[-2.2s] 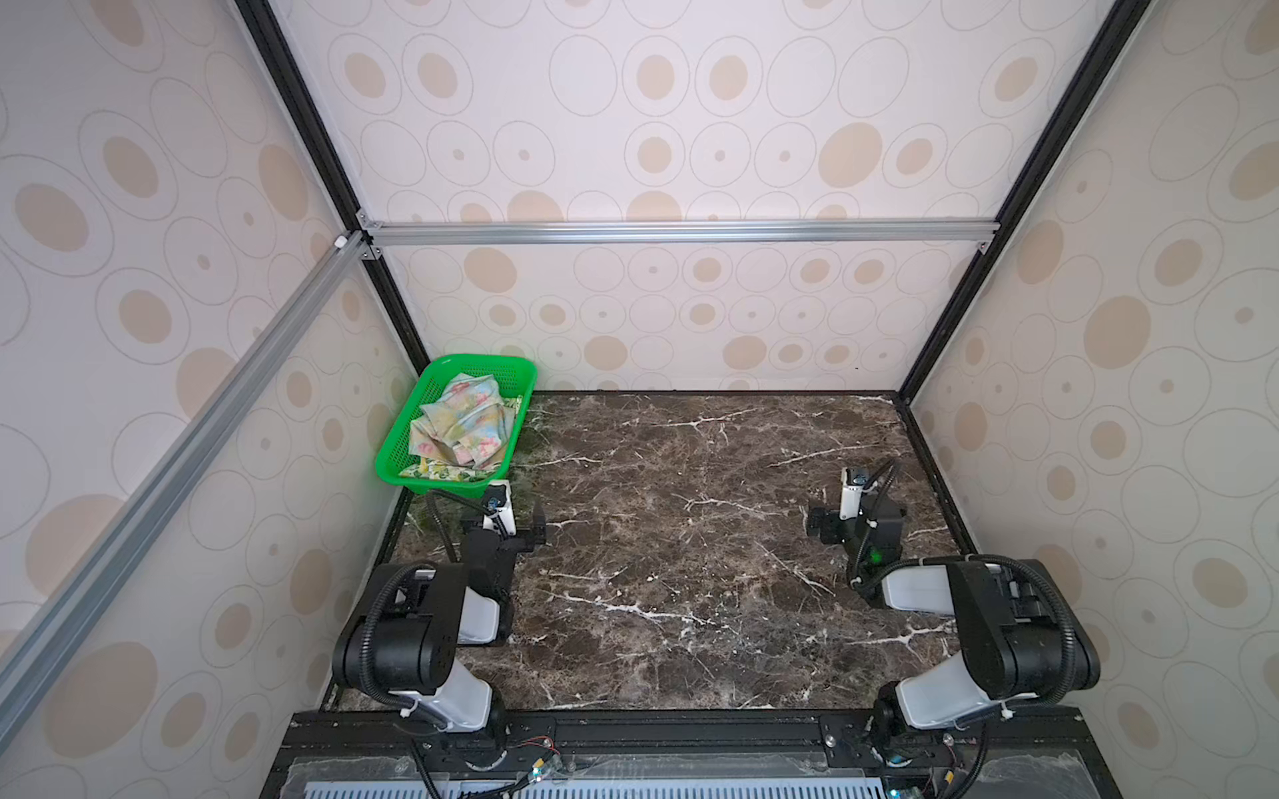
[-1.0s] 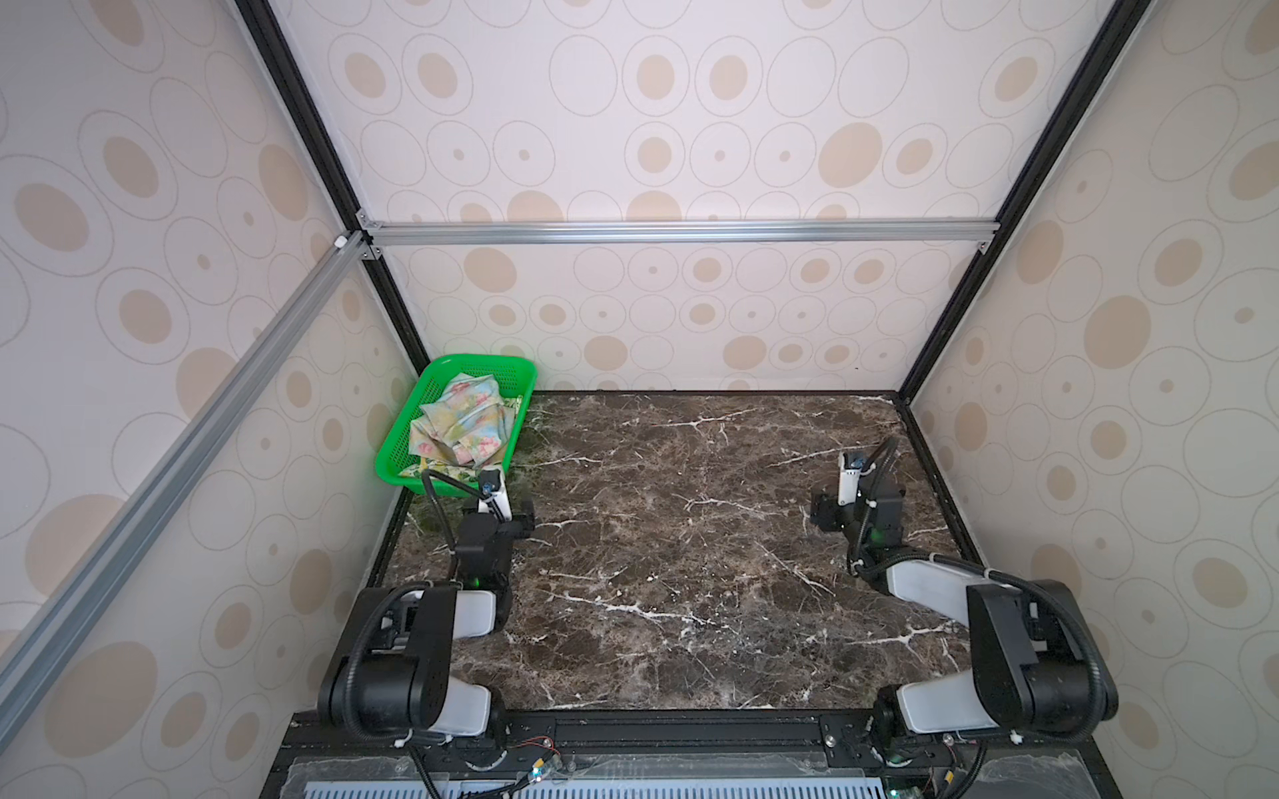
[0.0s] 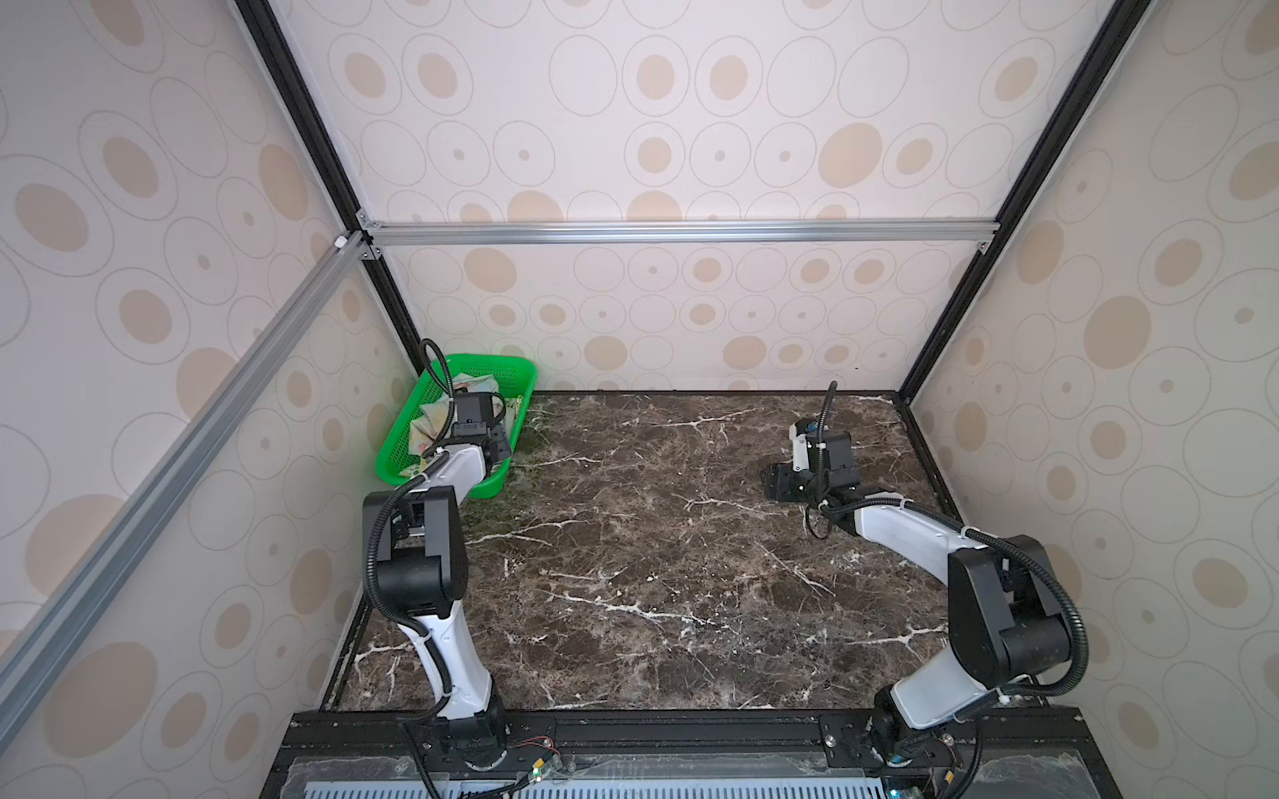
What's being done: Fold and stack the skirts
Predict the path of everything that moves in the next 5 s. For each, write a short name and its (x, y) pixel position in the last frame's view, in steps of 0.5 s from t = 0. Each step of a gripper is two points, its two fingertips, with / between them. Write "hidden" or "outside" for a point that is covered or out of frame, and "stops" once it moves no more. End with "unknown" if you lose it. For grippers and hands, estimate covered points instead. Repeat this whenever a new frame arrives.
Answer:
pastel floral skirt: (464, 423) (464, 423) (469, 417) (494, 385) (520, 354) (638, 443) (681, 533) stops
robot's left gripper: (462, 451)/(495, 441) (477, 446)/(489, 442) (483, 424)/(484, 424) (474, 302)/(475, 302) (505, 226)/(506, 226) (617, 274)/(617, 274) (637, 420)/(651, 412) (576, 444)/(613, 438) (650, 583)/(686, 587) (683, 625)/(717, 634) (681, 623)/(718, 637)
robot's right gripper: (761, 475)/(793, 476) (755, 473)/(785, 475) (754, 469)/(782, 471) (759, 446)/(787, 448) (753, 447)/(780, 449) (768, 448)/(797, 451) (787, 474)/(819, 478) (785, 530)/(817, 536) (777, 554)/(807, 560) stops

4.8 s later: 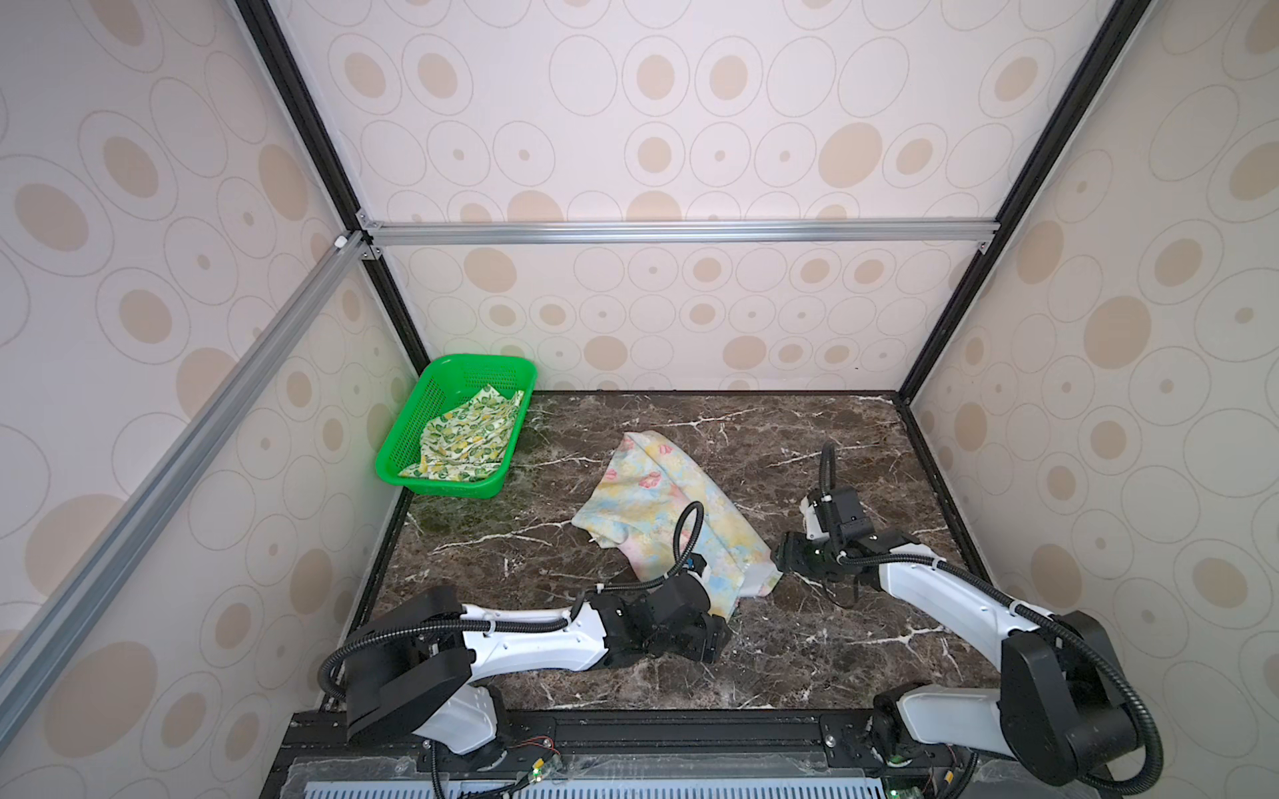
pastel floral skirt: (677, 529) (677, 529) (676, 528) (671, 526) (668, 525) (663, 498) (672, 463) (677, 463) (687, 425) (677, 441) (675, 463)
robot's left gripper: (691, 624)/(728, 636) (682, 620)/(717, 634) (682, 621)/(708, 634) (673, 618)/(674, 618) (655, 616)/(656, 616) (625, 542)/(626, 543) (578, 401)/(579, 401) (584, 383)/(585, 383) (604, 345)/(605, 345) (595, 405)/(596, 405) (576, 550)/(609, 551)
robot's right gripper: (773, 556)/(802, 563) (772, 558)/(802, 564) (772, 557)/(801, 564) (755, 576)/(782, 581) (754, 575)/(755, 575) (756, 511)/(756, 511) (757, 401)/(758, 401) (766, 393)/(767, 393) (765, 366)/(766, 366) (766, 433)/(766, 433) (752, 577)/(777, 577)

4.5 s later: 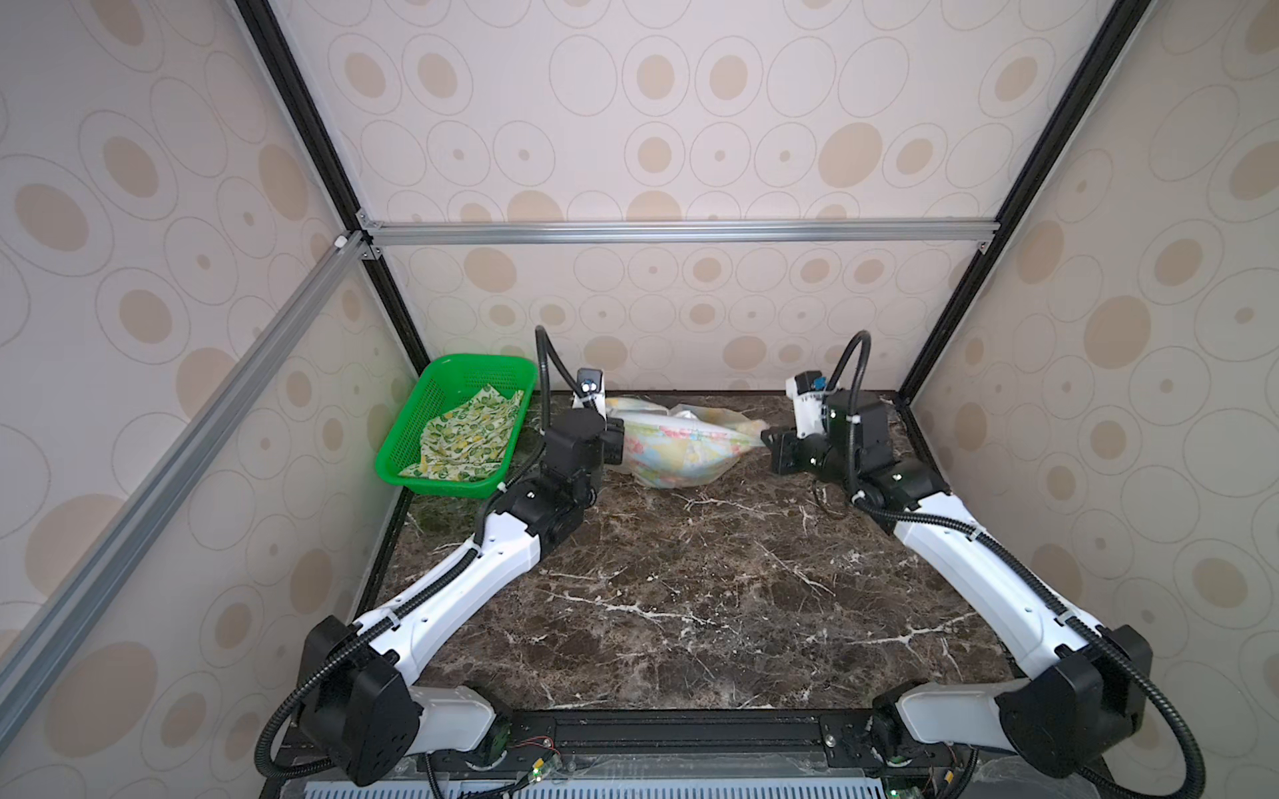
pastel floral skirt: (677, 441) (675, 463) (672, 484) (669, 505) (669, 505) (669, 507) (694, 527) (703, 537) (703, 539) (699, 539) (694, 532)
robot's left gripper: (595, 405)/(596, 405) (576, 550)/(609, 551) (578, 559)/(612, 560) (584, 559)/(615, 559) (589, 565)/(612, 564) (596, 569)/(606, 568) (596, 573)/(607, 573) (625, 545)/(662, 551) (661, 567)/(694, 581) (667, 570)/(668, 570) (614, 503)/(615, 503)
robot's right gripper: (766, 433)/(766, 433) (752, 577)/(777, 577) (732, 559)/(757, 556) (699, 555)/(721, 548) (699, 543)/(712, 538) (719, 517)/(719, 517) (770, 565)/(771, 565) (766, 582)/(788, 579) (750, 585)/(778, 581) (757, 589)/(758, 589) (778, 536)/(779, 536)

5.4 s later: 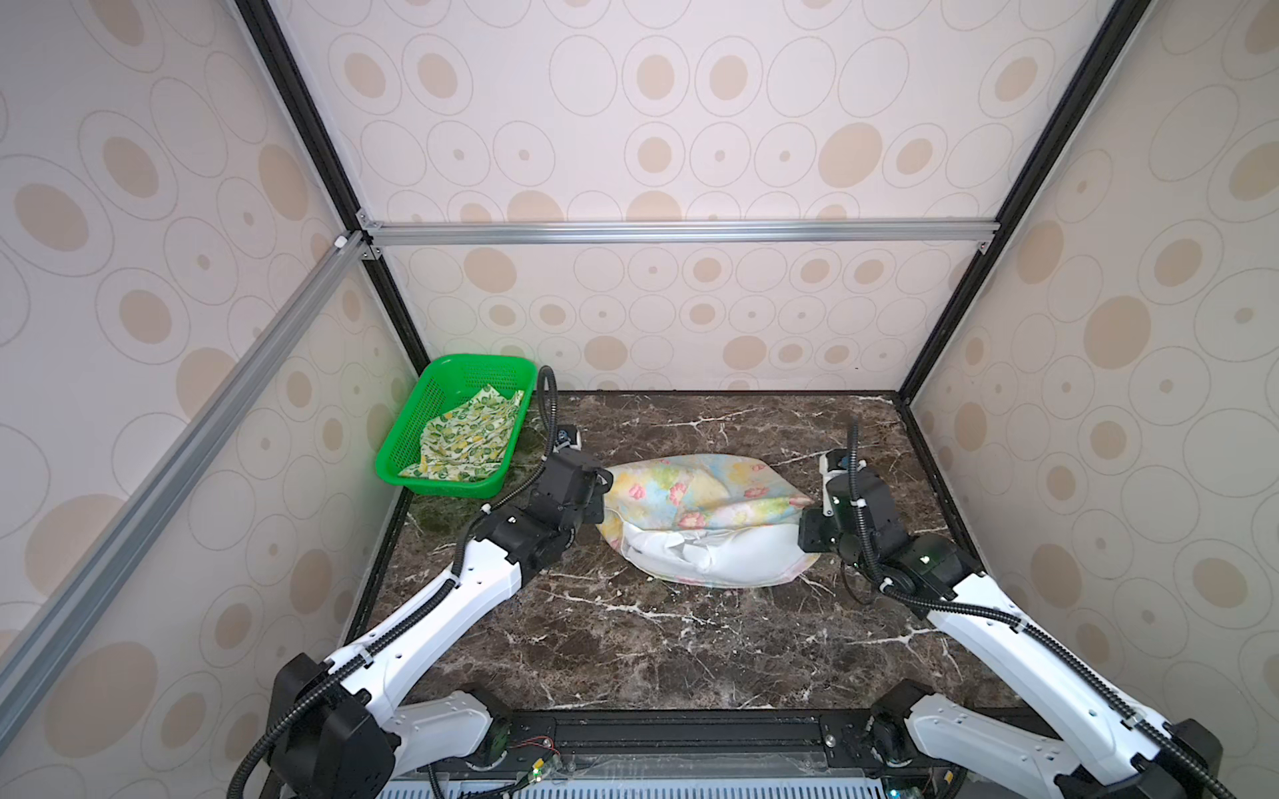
pastel floral skirt: (705, 519) (699, 463) (695, 479) (691, 495) (688, 513) (684, 530) stops
robot's left gripper: (578, 482)/(579, 482) (557, 409)/(558, 409) (548, 404)/(550, 403) (559, 422)/(560, 422) (560, 433)/(561, 433) (579, 426)/(579, 426) (593, 460)/(627, 456) (560, 556)/(592, 552) (560, 575)/(589, 570) (561, 557)/(591, 551) (556, 549)/(586, 543)
robot's right gripper: (810, 510)/(810, 510) (837, 451)/(838, 451) (842, 447)/(842, 447) (830, 468)/(831, 468) (829, 477)/(829, 477) (813, 468)/(814, 468) (773, 507)/(800, 509) (768, 596)/(793, 596) (761, 614)/(785, 616) (749, 609)/(771, 611) (753, 602)/(754, 602)

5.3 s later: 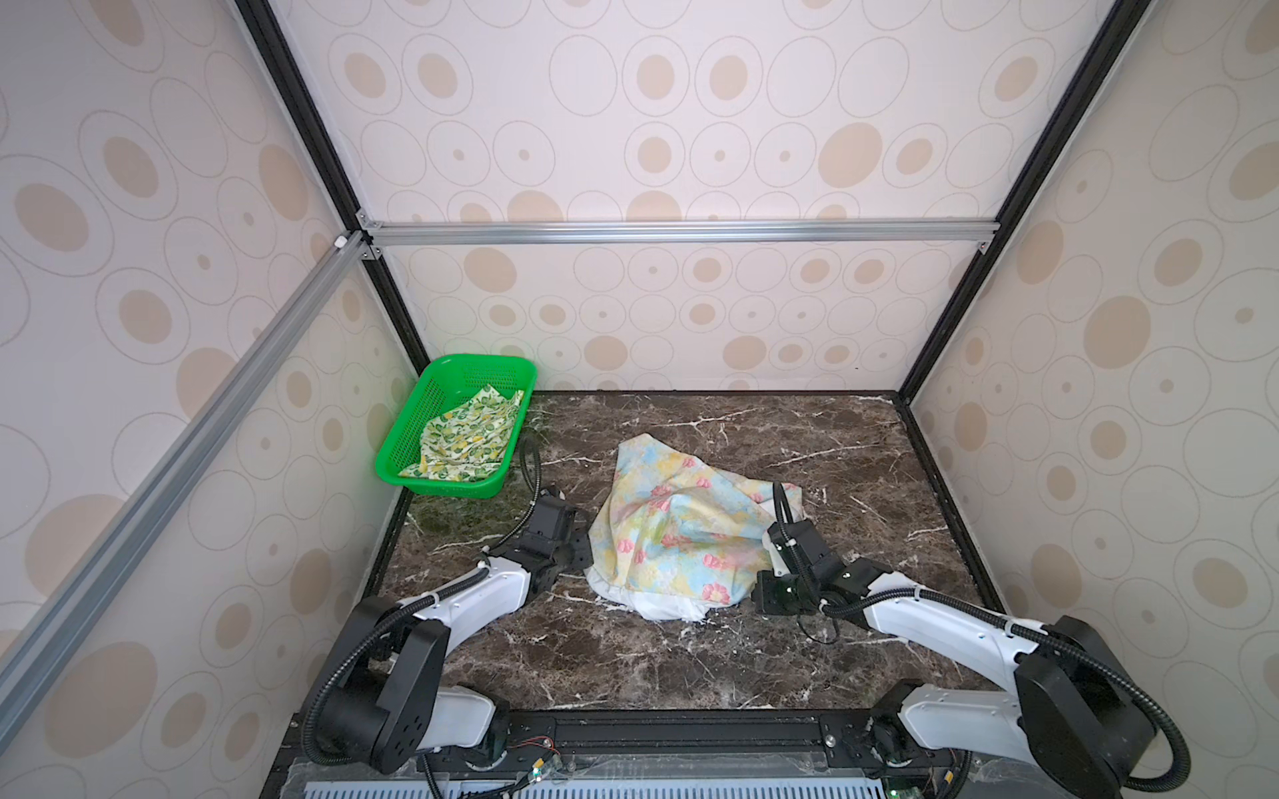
robot's left gripper: (560, 548)/(586, 543) (579, 546)/(587, 545) (573, 555)/(588, 552) (582, 554)/(583, 554) (568, 445)/(569, 445) (568, 472)/(569, 472) (572, 540)/(597, 539) (564, 555)/(596, 553) stops
robot's right gripper: (754, 597)/(755, 597) (755, 597)/(755, 597) (754, 596)/(754, 596) (754, 592)/(754, 592) (779, 486)/(780, 486) (777, 544)/(778, 544) (775, 593)/(786, 600) (769, 591)/(791, 593) (777, 597)/(799, 593) (780, 577)/(795, 575) (785, 574)/(789, 574)

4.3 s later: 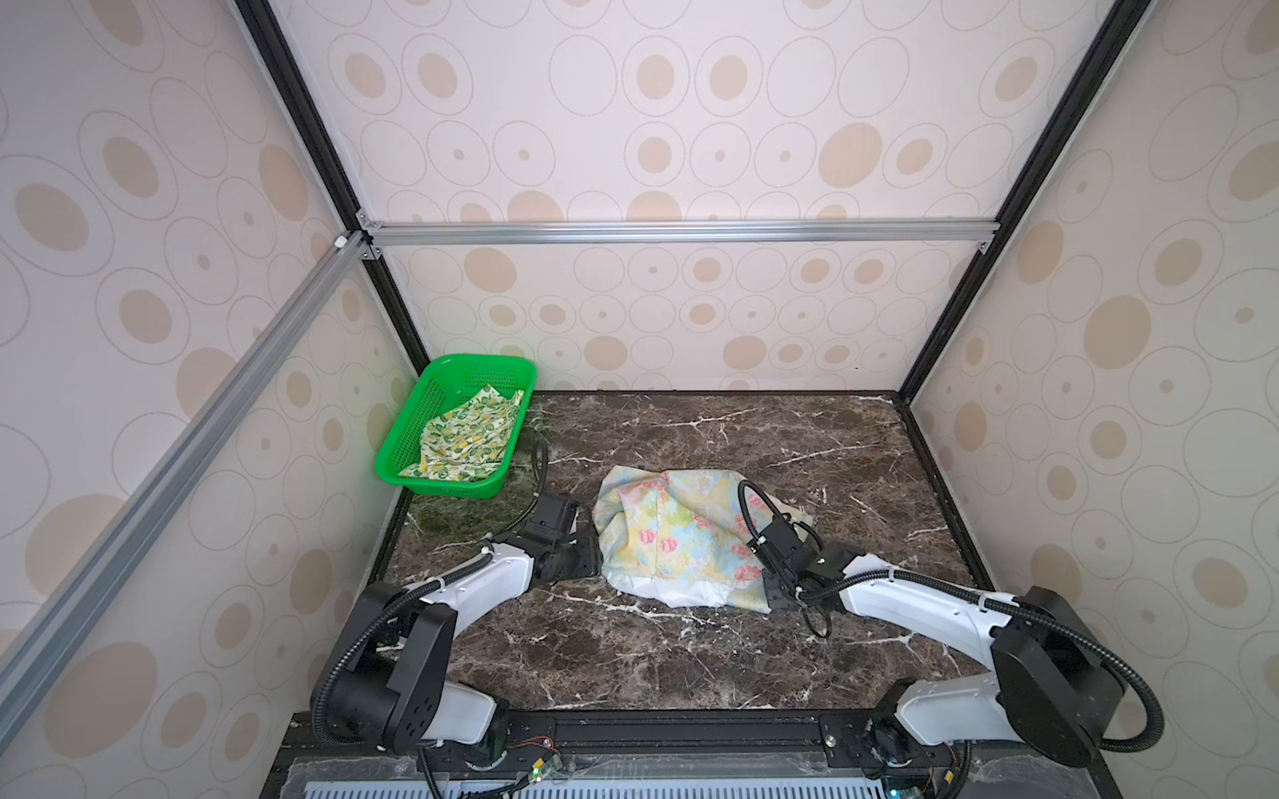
pastel floral skirt: (697, 537) (697, 536) (696, 535) (695, 533) (694, 533) (695, 522) (697, 504) (699, 485) (679, 481) (691, 497) (707, 483)
robot's left gripper: (570, 564)/(601, 559) (569, 563)/(600, 558) (568, 560)/(599, 555) (584, 569)/(604, 565) (599, 560)/(603, 558) (602, 485)/(602, 484) (576, 396)/(577, 396) (562, 384)/(563, 384) (549, 409)/(550, 409) (558, 416)/(559, 416) (574, 417)/(575, 417)
robot's right gripper: (781, 584)/(796, 582) (776, 576)/(794, 574) (788, 568)/(788, 568) (786, 566)/(787, 566) (784, 568)/(785, 568) (793, 499)/(794, 499) (816, 435)/(817, 435) (814, 430)/(814, 430) (790, 469)/(790, 470) (804, 455)/(804, 456) (817, 452)/(817, 452)

